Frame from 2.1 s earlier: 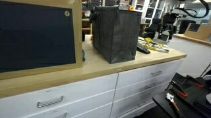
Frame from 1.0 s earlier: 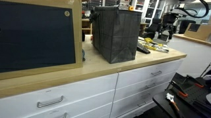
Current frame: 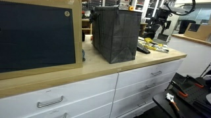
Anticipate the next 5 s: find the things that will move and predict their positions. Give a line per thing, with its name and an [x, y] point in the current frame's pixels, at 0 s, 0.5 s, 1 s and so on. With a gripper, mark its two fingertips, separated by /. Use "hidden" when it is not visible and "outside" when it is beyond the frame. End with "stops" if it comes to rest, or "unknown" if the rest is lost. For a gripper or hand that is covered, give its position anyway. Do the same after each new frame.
yellow T-handle hex key: [149, 43] [149, 43] [149, 43] [149, 43] [149, 43] [149, 43] [149, 43] [148, 43] [146, 42] [144, 41] [144, 37]
gripper: [161, 34]/[150, 32] [158, 34]/[147, 31] [158, 35]/[148, 33] [157, 37]/[147, 35] [155, 38]/[145, 35] [152, 39]/[142, 37] [150, 38]/[140, 36] [149, 39]/[140, 37] [146, 39]/[143, 39] [145, 39]/[143, 39] [145, 35]/[143, 35]

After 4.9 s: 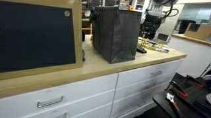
yellow T-handle hex key: [143, 39] [144, 34] [148, 31] [152, 28] [159, 30] [163, 34] [164, 37] [165, 40] [165, 40] [157, 46] [157, 46]
gripper: [145, 37]/[143, 36] [146, 32]/[143, 32] [147, 28]/[145, 28] [153, 25]/[151, 25] [161, 28]/[158, 28] [164, 31]/[161, 32] [163, 35]/[161, 36] [163, 37]/[161, 39] [163, 36]/[161, 38] [163, 34]/[158, 38] [165, 35]/[156, 40]

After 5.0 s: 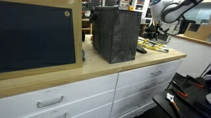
gripper: [165, 35]/[156, 40] [165, 34]/[155, 36] [163, 31]/[153, 31] [160, 31]/[149, 30] [158, 34]/[147, 33] [154, 36]/[144, 34] [150, 38]/[140, 36] [148, 39]/[141, 38] [144, 39]/[143, 38] [144, 38]/[143, 38] [146, 38]/[140, 37]

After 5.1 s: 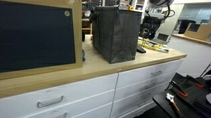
yellow T-handle hex key: [143, 42] [143, 42] [143, 42] [143, 42] [143, 42] [143, 41] [144, 34] [147, 26] [152, 21] [161, 23] [170, 33]
gripper: [147, 38]/[139, 36] [149, 38]/[139, 37] [150, 39]/[141, 38] [150, 39]/[140, 38] [146, 41]/[141, 41] [143, 40]/[142, 40] [144, 34]/[142, 33] [147, 24]/[145, 23] [152, 19]/[150, 19] [160, 21]/[159, 21] [169, 30]/[167, 30]

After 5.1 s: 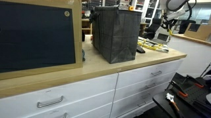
yellow T-handle hex key: [171, 34] [172, 37] [169, 39] [165, 42] [160, 46] stops
gripper: [170, 31]/[168, 31] [169, 34]/[167, 35] [164, 34]/[163, 35] [164, 33]/[161, 36] [165, 32]/[158, 38] [165, 34]/[155, 39] [164, 31]/[153, 33] [159, 31]/[148, 31] [154, 33]/[144, 32] [152, 37]/[142, 35] [151, 40]/[142, 39]

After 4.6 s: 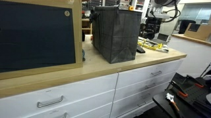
gripper: [152, 38]/[142, 36] [151, 41]/[142, 40] [146, 42]/[143, 41] [146, 41]/[144, 41] [148, 41]/[146, 41] [149, 41]/[147, 41] [148, 41]/[146, 41] [147, 41]/[145, 41] [148, 41]/[147, 40] [148, 41]/[146, 40] [146, 39]/[144, 39]

